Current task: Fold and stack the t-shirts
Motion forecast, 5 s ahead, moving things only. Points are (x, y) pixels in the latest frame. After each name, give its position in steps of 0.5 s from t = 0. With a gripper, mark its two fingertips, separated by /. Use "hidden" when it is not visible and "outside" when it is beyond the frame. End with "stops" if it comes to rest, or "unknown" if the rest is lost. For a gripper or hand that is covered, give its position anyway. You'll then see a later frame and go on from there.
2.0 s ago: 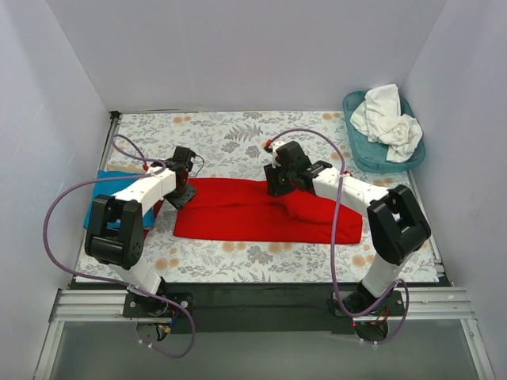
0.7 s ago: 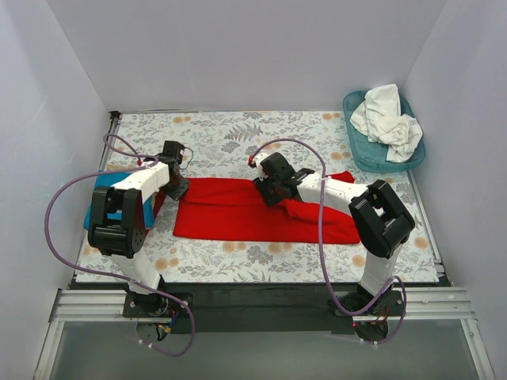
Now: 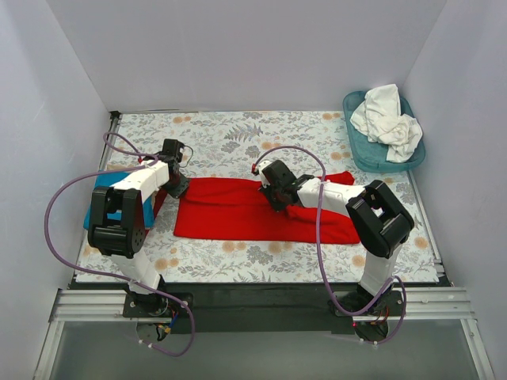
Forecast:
robot's left gripper: (183, 193)/(183, 193) (183, 192)/(183, 192) (183, 192)/(183, 192) (183, 192)/(183, 192) (183, 192)/(183, 192) (182, 192)/(182, 192) (182, 199)/(182, 198) (180, 189)/(182, 180) (215, 200)/(217, 199) (203, 220)/(204, 217) (260, 256)/(263, 251)
robot's right gripper: (275, 205)/(275, 205) (273, 206)/(277, 203) (269, 204)/(272, 202) (269, 203)/(273, 201) (272, 200)/(272, 200) (273, 207)/(273, 207) (269, 211)/(275, 208) (280, 191)/(292, 188) (318, 206)/(339, 213) (300, 179)/(320, 184) (270, 144)/(289, 143)

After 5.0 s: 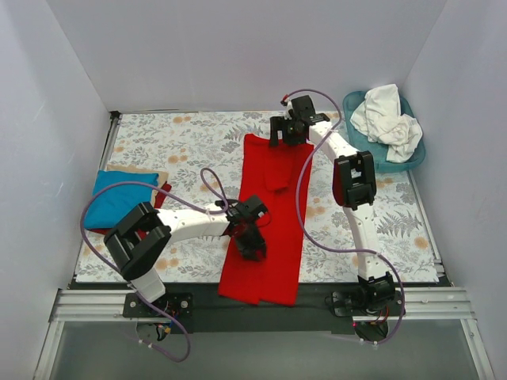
red t-shirt: (269, 219) (269, 219) (269, 219) (271, 208) (274, 197) (276, 189) stops
robot's left gripper: (260, 256)/(263, 251) (245, 164)/(247, 158) (251, 157)/(255, 153) (251, 141)/(252, 140) (236, 131)/(244, 120) (236, 136)/(239, 131) (245, 157)/(249, 152) (247, 152)/(249, 150) (248, 149)/(248, 149) (248, 144)/(248, 144) (240, 144)/(245, 139)
robot's right gripper: (270, 144)/(289, 143) (284, 128)/(308, 127) (291, 165)/(309, 166) (286, 144)/(303, 144) (286, 129)/(307, 128) (282, 184)/(300, 181) (253, 233)/(268, 226) (239, 250)/(249, 243) (245, 252)/(246, 251) (245, 252)/(245, 252) (240, 241)/(254, 233)

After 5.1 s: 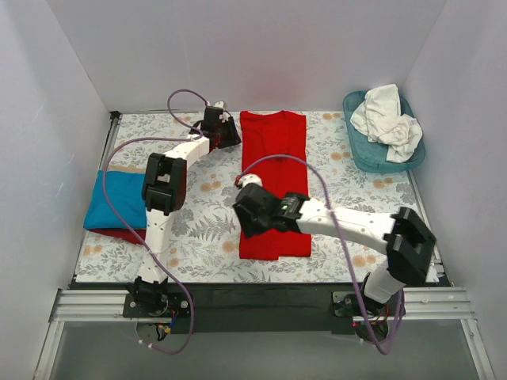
robot's left gripper: (238, 144)/(242, 139) (238, 141)/(241, 135) (253, 161)/(256, 157) (250, 160)/(254, 156) (250, 158)/(254, 155) (250, 159)/(253, 155) (250, 158)/(253, 155) (243, 160)/(249, 153) (230, 221)/(236, 212) (235, 248)/(241, 239) (240, 251)/(245, 245)
robot's right gripper: (244, 231)/(258, 224) (302, 236)/(315, 235) (303, 245)/(312, 245) (308, 249)/(309, 249) (313, 253)/(313, 253) (316, 254)/(316, 254) (310, 248)/(323, 249) (305, 245)/(320, 245) (307, 250)/(318, 252) (308, 249)/(316, 251) (305, 249)/(313, 251)

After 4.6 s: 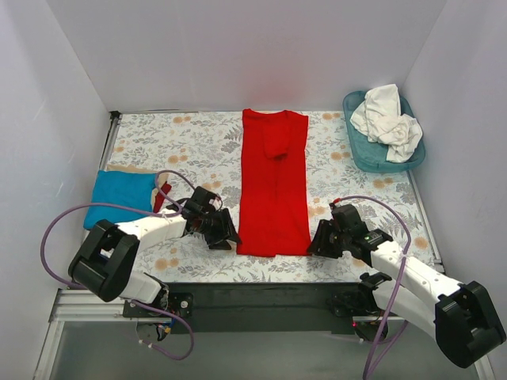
red t-shirt: (274, 185) (273, 190) (271, 196) (269, 201) (268, 189) (267, 180) (267, 175) stops
robot's left gripper: (235, 248)/(241, 239) (241, 251)/(244, 245) (246, 259)/(246, 259) (243, 263)/(243, 263) (246, 218)/(246, 218) (246, 192)/(246, 192) (240, 180)/(240, 180) (236, 175)/(240, 165) (244, 176)/(244, 176) (253, 205)/(253, 205) (250, 210)/(250, 210)
robot's right gripper: (307, 249)/(315, 252) (305, 248)/(313, 251) (307, 257)/(307, 257) (310, 258)/(310, 258) (297, 219)/(297, 219) (299, 194)/(299, 194) (298, 181)/(298, 181) (293, 171)/(306, 174) (279, 176)/(287, 176) (268, 177)/(272, 178) (269, 173)/(273, 174)

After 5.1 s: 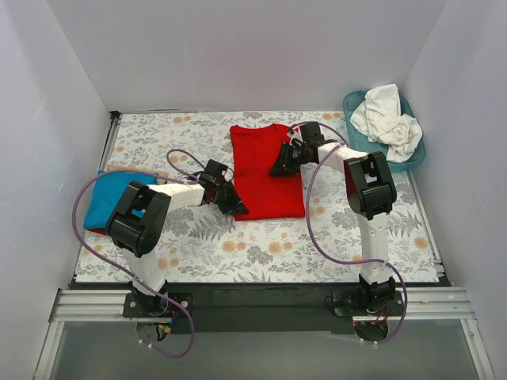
red t-shirt: (267, 173) (267, 173) (267, 173) (267, 173) (267, 173) (267, 173) (267, 173) (266, 178) (260, 201) (258, 216) (258, 217)
robot's left gripper: (250, 210)/(250, 210) (239, 221)/(239, 221) (231, 213)/(232, 209) (235, 211)/(237, 207) (238, 211)/(240, 208) (236, 214)/(238, 211) (235, 217)/(238, 211) (244, 216)/(244, 216) (230, 249)/(230, 249) (226, 238)/(229, 232) (234, 224)/(234, 224)
robot's right gripper: (269, 173)/(273, 174) (270, 171)/(274, 173) (281, 165)/(286, 166) (296, 193)/(305, 194) (301, 204)/(311, 204) (298, 212)/(308, 213) (300, 214)/(306, 215) (300, 214)/(301, 214) (299, 250)/(299, 250) (285, 218)/(298, 215) (232, 155)/(239, 149)

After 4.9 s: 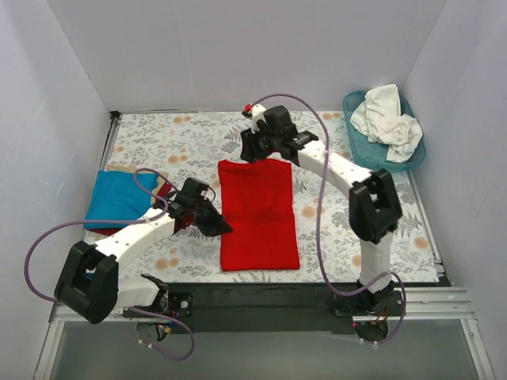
robot's right gripper: (241, 157)/(250, 151) (226, 170)/(232, 164) (218, 167)/(224, 161) (219, 169)/(224, 164) (224, 163)/(224, 163) (228, 155)/(230, 154) (233, 156)/(239, 152) (238, 155)/(248, 148) (249, 155)/(262, 149) (249, 172)/(256, 168) (256, 166)/(256, 166)

